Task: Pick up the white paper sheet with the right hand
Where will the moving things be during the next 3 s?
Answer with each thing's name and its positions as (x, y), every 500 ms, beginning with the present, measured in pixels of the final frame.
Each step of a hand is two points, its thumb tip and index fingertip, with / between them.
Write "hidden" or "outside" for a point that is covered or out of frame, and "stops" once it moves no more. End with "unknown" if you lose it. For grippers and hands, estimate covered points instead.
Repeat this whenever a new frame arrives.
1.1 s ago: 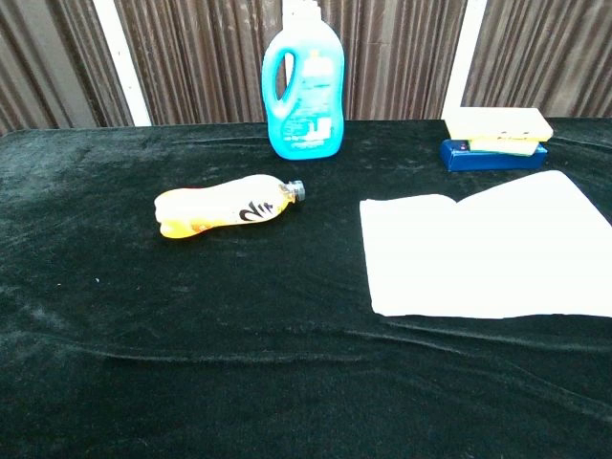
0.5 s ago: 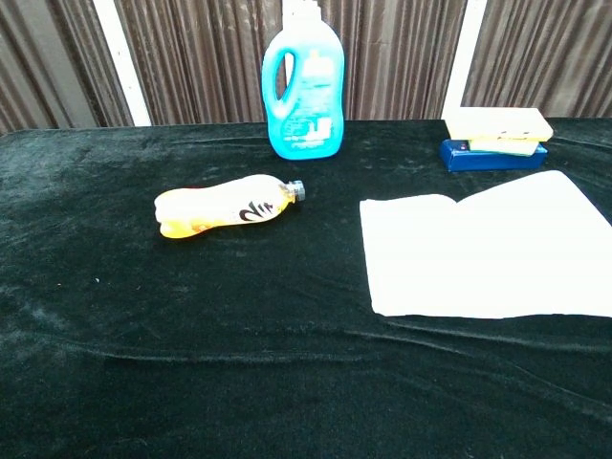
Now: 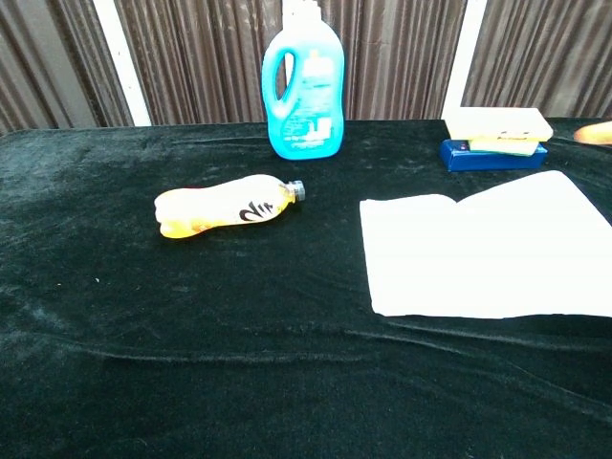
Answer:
white paper sheet: (497, 251) (497, 251) (497, 251) (498, 250) (501, 238) (505, 215) (507, 204)
right robot hand: (610, 253)/(577, 136) (467, 293)/(427, 182) (404, 315)/(393, 219) (404, 317)/(404, 232) (415, 299)/(416, 221) (444, 251)/(446, 184) (468, 224)/(474, 161)

